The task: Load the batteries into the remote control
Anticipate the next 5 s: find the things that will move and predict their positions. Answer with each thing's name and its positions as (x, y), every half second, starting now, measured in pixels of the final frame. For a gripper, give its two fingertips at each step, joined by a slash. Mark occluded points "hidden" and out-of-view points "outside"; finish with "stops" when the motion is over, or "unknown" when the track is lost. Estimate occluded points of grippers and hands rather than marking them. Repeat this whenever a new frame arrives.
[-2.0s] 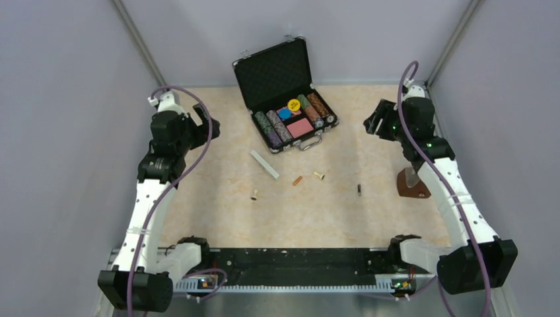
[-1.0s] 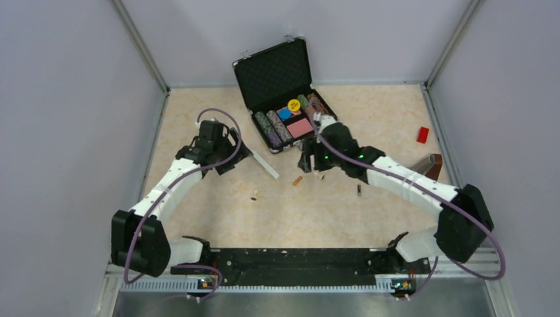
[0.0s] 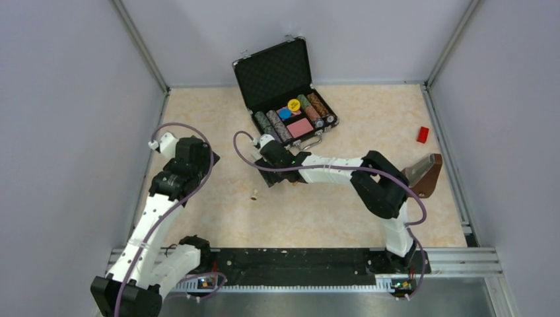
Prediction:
white remote control: (264, 165) (264, 165) (262, 155) (254, 153) (248, 153) (247, 152) (247, 142) (250, 127) stops
robot's left gripper: (195, 173)/(211, 155) (196, 174)/(211, 156) (222, 169)/(236, 152) (240, 157)/(254, 142) (233, 153)/(244, 140) (243, 147)/(244, 146) (242, 140)/(245, 137) (243, 109)/(245, 107) (243, 112)/(243, 110) (243, 113)/(242, 110) (246, 120)/(245, 110)
robot's right gripper: (267, 179)/(278, 171) (272, 174)/(275, 171) (278, 167)/(281, 164) (264, 163)/(267, 159) (260, 165)/(262, 161) (258, 169)/(263, 162) (254, 175)/(275, 157) (260, 135)/(272, 141) (262, 129)/(266, 138) (262, 130)/(262, 132) (258, 135)/(258, 137)

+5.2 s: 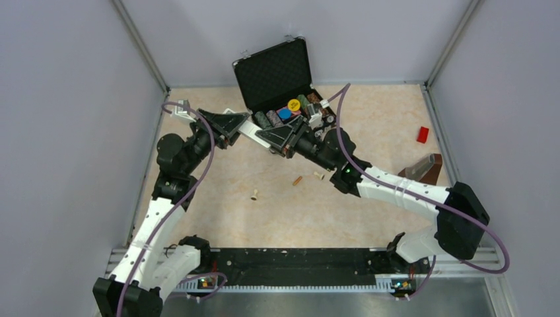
white remote control: (248, 128) (245, 128) (250, 133) (247, 132) (243, 131) (240, 133) (235, 144) (246, 152) (250, 154) (253, 156) (258, 162)
white battery cover: (259, 137) (258, 138) (262, 144) (264, 146) (266, 148) (270, 148) (300, 149) (331, 161) (333, 169) stops
robot's left gripper: (248, 120)/(248, 113) (250, 119)/(250, 116) (253, 125)/(254, 122) (255, 128)/(256, 125) (243, 121)/(245, 118) (238, 124)/(241, 122) (234, 138)/(238, 136) (248, 145)/(252, 145) (250, 145)/(253, 145) (256, 147)/(259, 148) (263, 155)/(265, 156)
robot's right gripper: (256, 134)/(257, 136) (253, 134)/(254, 136) (259, 141)/(259, 143) (262, 144)/(262, 147) (265, 148)/(266, 152) (264, 151)/(264, 151) (302, 150)/(302, 150) (333, 162)/(333, 162) (336, 164)/(350, 171) (358, 178)/(368, 182) (358, 185)/(367, 188)

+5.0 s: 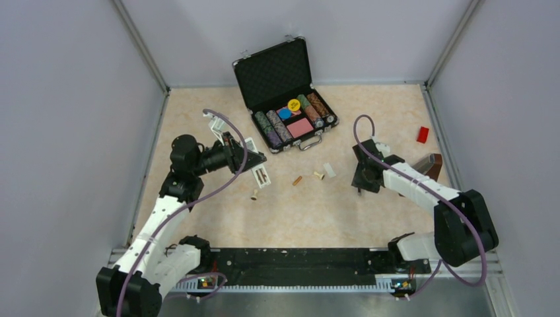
white remote control: (258, 163) (257, 162) (257, 161) (257, 161) (262, 161) (272, 162) (281, 168) (285, 172) (286, 173) (287, 173) (288, 166)
black battery: (359, 189) (359, 189) (359, 189) (331, 177) (304, 163) (296, 171) (293, 180) (292, 184) (290, 185) (290, 184) (292, 177)
robot's left gripper: (263, 155)/(265, 156) (263, 154)/(265, 155) (262, 153)/(265, 155) (263, 153)/(265, 154) (267, 154)/(269, 155) (277, 155)/(279, 155) (288, 166)/(290, 164) (293, 171)/(295, 169) stops
robot's right gripper: (358, 185)/(367, 188) (356, 187)/(363, 188) (357, 188)/(359, 188) (331, 176)/(331, 176) (304, 163)/(304, 163) (295, 171)/(295, 171) (295, 180)/(296, 180) (293, 186)/(293, 186) (291, 189)/(291, 189) (288, 187)/(293, 187) (290, 181)/(300, 182)

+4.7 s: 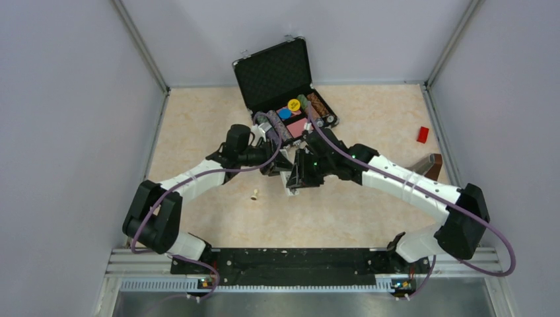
white remote control: (287, 173) (288, 161) (290, 151) (289, 140) (289, 140) (289, 141) stops
black battery: (290, 184) (293, 172) (297, 160) (297, 150) (297, 150) (297, 150) (297, 150) (296, 151) (295, 152) stops
robot's left gripper: (294, 171)/(296, 168) (295, 166)/(298, 163) (299, 147)/(300, 143) (294, 135)/(294, 131) (294, 135)/(294, 131) (293, 136)/(293, 131) (293, 135)/(293, 131) (293, 138)/(294, 134) stops
robot's right gripper: (288, 186)/(294, 186) (292, 176)/(304, 179) (303, 164)/(314, 173) (308, 151)/(313, 161) (305, 151)/(310, 160) (303, 150)/(307, 160) (300, 151)/(304, 160) (302, 151)/(305, 160) (301, 154)/(303, 161) (299, 157)/(300, 162) (302, 161)/(303, 165)

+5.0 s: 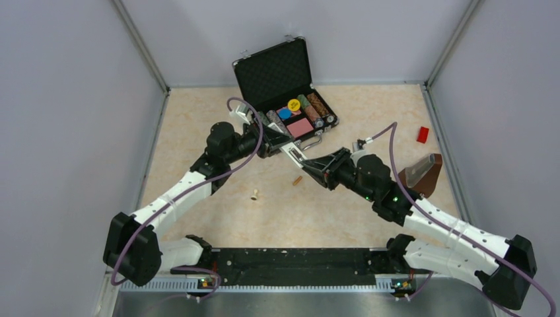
white remote control: (288, 145) (289, 148) (287, 149) (286, 148) (287, 153) (288, 159) (289, 163) (276, 163) (257, 162) (245, 162) (243, 163)
black battery: (296, 156) (296, 159) (295, 161) (293, 160) (293, 168) (292, 173) (291, 177) (280, 176) (264, 173) (253, 172) (251, 172)
robot's left gripper: (293, 140)/(294, 138) (293, 143)/(295, 141) (290, 145)/(292, 143) (289, 141)/(291, 140) (293, 148)/(295, 149) (297, 154)/(298, 155) (298, 158)/(298, 159) (296, 155)/(297, 156) (258, 153)/(262, 152) (242, 158)/(247, 156) (241, 159)/(245, 157)
robot's right gripper: (303, 161)/(304, 165) (307, 163)/(308, 167) (306, 166)/(308, 170) (315, 170)/(321, 180) (302, 161)/(314, 163) (292, 178)/(297, 171) (292, 181)/(293, 179) (294, 174)/(302, 167) (308, 167)/(315, 168) (293, 180)/(303, 182) (294, 179)/(302, 182)

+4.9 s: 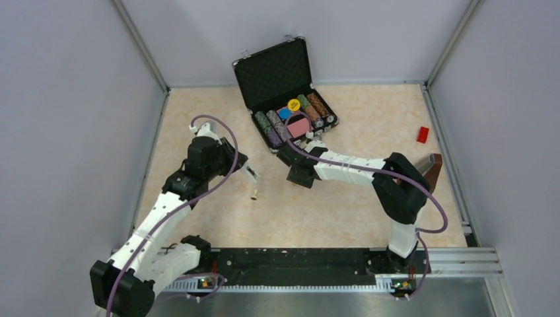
white remote control: (243, 163) (242, 162) (257, 162) (269, 160) (271, 157) (272, 154) (272, 153) (272, 153) (272, 152) (271, 150) (271, 146)
black battery: (251, 173) (250, 172) (264, 173) (275, 173) (277, 171) (278, 169) (278, 167) (278, 167) (278, 165) (278, 163) (278, 159)
orange battery: hidden (297, 180) (298, 170) (298, 153) (285, 155) (275, 158) (276, 160) (277, 162) (278, 162) (279, 161) (279, 157)
robot's left gripper: (241, 159)/(246, 157) (240, 159)/(244, 157) (250, 160)/(254, 158) (274, 153)/(276, 153) (278, 149)/(279, 149) (280, 148)/(281, 148) (280, 147)/(281, 146) (280, 146)/(281, 146) (280, 145)/(281, 144) (280, 144)/(280, 144) (278, 138)/(278, 137)
robot's right gripper: (294, 180)/(302, 183) (296, 179)/(301, 181) (299, 179)/(299, 179) (298, 149)/(298, 149) (275, 159)/(275, 159) (275, 157)/(275, 157) (275, 160)/(276, 160) (276, 162)/(276, 162) (274, 166)/(279, 161) (276, 157)/(298, 147) (272, 158)/(291, 164)

